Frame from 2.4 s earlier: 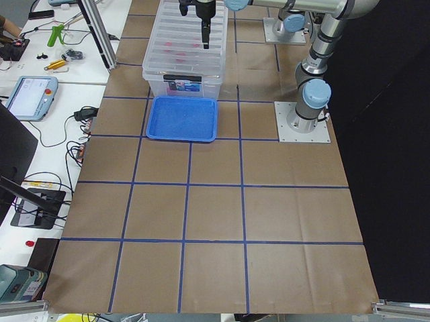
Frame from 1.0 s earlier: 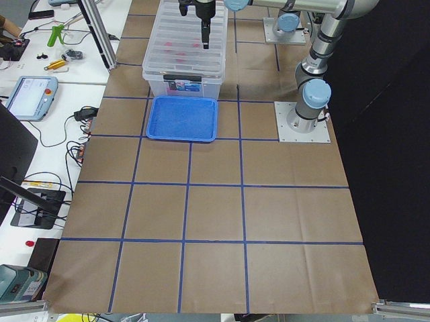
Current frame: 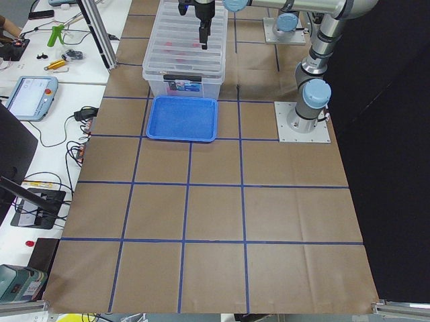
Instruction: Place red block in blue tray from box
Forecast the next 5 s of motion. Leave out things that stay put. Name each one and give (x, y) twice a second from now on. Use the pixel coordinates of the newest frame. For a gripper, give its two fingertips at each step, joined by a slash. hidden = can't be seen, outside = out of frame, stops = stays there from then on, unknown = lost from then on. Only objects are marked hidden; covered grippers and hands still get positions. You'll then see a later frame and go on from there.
clear plastic box lid: (187, 35) (188, 30) (189, 24) (189, 19) (190, 13) (191, 7) stops
robot's left gripper: (205, 49)/(208, 37) (202, 53)/(211, 41) (195, 59)/(211, 50) (186, 61)/(204, 57) (179, 60)/(197, 58) (179, 67)/(195, 66) (183, 77)/(199, 76) (184, 81)/(198, 80) (187, 81)/(193, 81) (183, 73)/(189, 73) (184, 67)/(191, 66)
robot's right gripper: (206, 3)/outside (205, 2)/outside outside outside outside outside outside outside outside outside outside

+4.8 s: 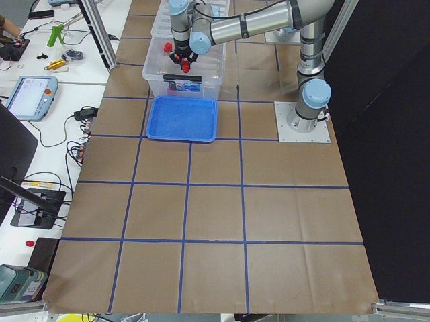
red block: (185, 65) (186, 73) (185, 87) (183, 103) (181, 119) stops
robot's left gripper: (184, 69)/(190, 68) (184, 73)/(191, 71) (182, 94)/(189, 93) (179, 112)/(185, 111) (179, 121)/(185, 120) (174, 118)/(188, 117) (179, 92)/(197, 89) (192, 68)/(211, 63) (194, 63)/(211, 54) (195, 55)/(206, 43) (201, 53)/(206, 41)

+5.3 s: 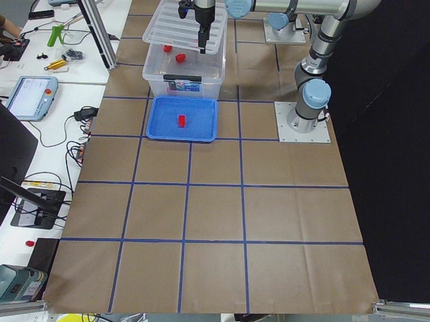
clear plastic box lid: (189, 15) (189, 15) (190, 17) (192, 20) (193, 24) (193, 29) (192, 34) (191, 38) stops
robot's right gripper: outside outside outside outside outside outside outside (199, 0)/outside outside outside outside

